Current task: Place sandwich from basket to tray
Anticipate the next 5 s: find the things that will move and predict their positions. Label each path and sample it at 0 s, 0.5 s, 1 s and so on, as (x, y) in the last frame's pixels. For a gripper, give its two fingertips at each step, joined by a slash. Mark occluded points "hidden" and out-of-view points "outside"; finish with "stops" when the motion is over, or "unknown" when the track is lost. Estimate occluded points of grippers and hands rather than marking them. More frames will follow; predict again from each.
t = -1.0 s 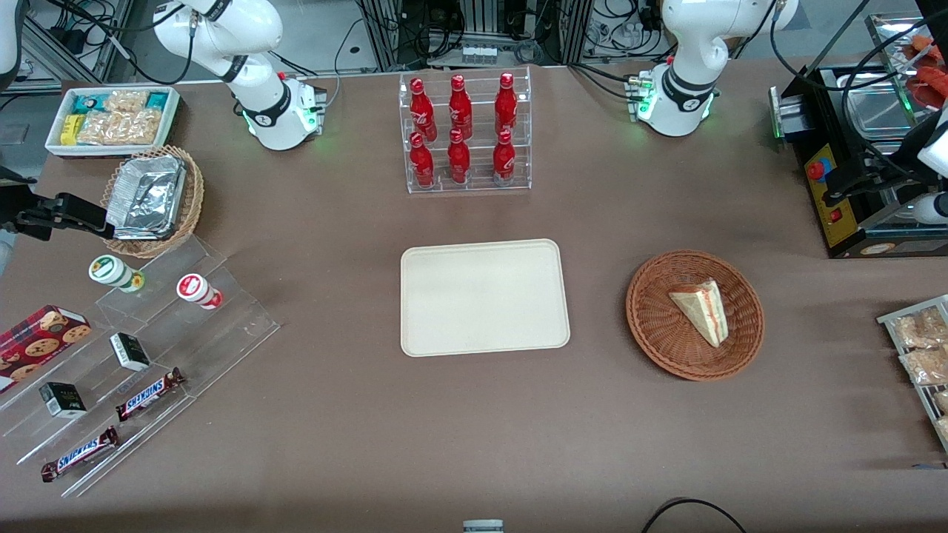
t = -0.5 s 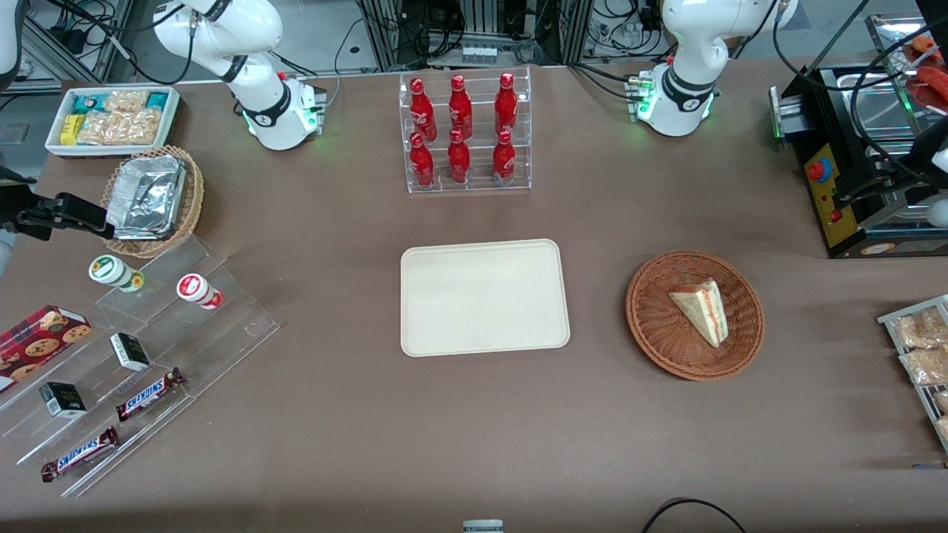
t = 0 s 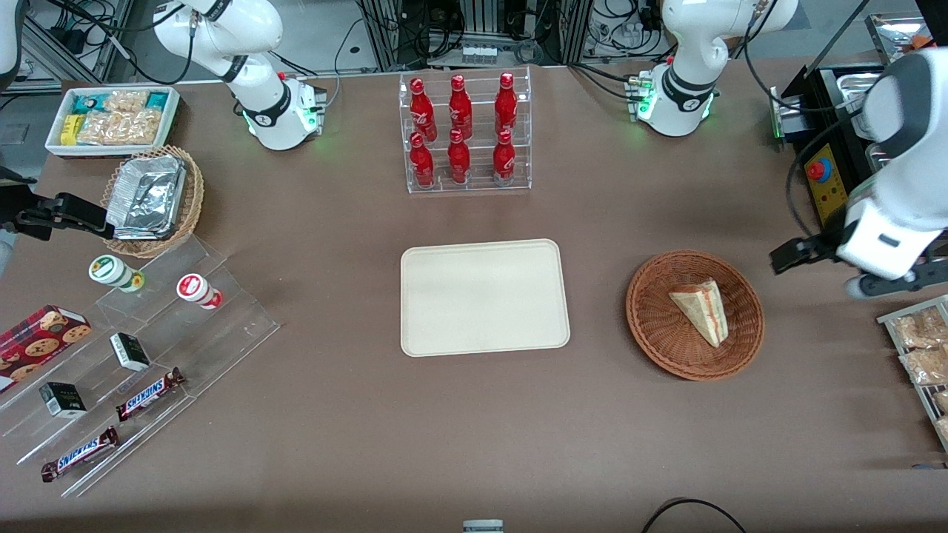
triangular sandwich: (704, 311) (704, 311) (704, 311) (704, 311) (704, 311) (704, 311) (704, 311) (694, 307) (644, 305) (558, 308) (500, 310)
gripper: (775, 270)/(827, 258) (723, 302)/(760, 281) (706, 307)/(739, 285) (702, 308)/(735, 286) (696, 308)/(727, 286) (689, 310)/(719, 288) (693, 306)/(707, 296) (707, 290)/(715, 285) (636, 286)/(645, 283) (551, 289)/(560, 288) (496, 296)/(504, 296)

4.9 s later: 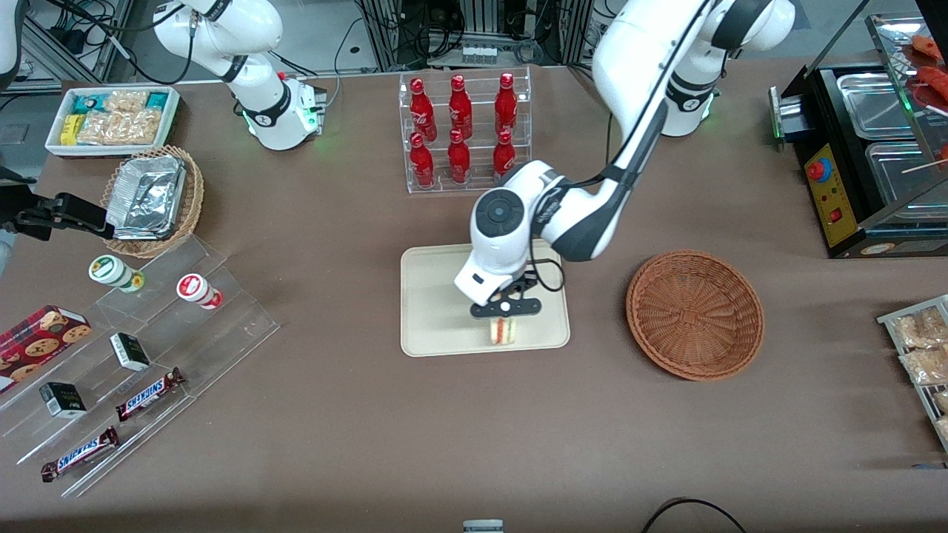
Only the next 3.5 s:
triangular sandwich: (502, 311) (486, 307) (478, 305) stops
gripper: (501, 297)/(509, 296) (477, 293)/(485, 292) (463, 294)/(492, 291) (507, 278)/(556, 266) (639, 238)/(696, 223) (778, 183)/(844, 179) (831, 169)/(899, 167) (826, 182)/(893, 181)

